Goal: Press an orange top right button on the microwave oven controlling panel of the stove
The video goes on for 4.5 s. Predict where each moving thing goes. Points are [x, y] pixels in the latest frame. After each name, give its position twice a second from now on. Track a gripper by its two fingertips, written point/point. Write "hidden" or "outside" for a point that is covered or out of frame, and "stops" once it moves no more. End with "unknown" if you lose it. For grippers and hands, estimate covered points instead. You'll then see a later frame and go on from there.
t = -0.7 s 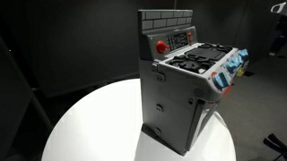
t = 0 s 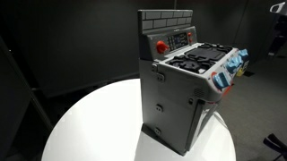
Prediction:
black robot gripper: [270, 56]/[272, 56] [253, 49]/[255, 49] [233, 43]/[235, 43] [211, 39]/[213, 39] [197, 37]/[199, 38] [190, 37]/[192, 38] [192, 37]/[194, 37] [208, 36]/[210, 37] [231, 38]/[233, 38] [252, 35]/[255, 35]

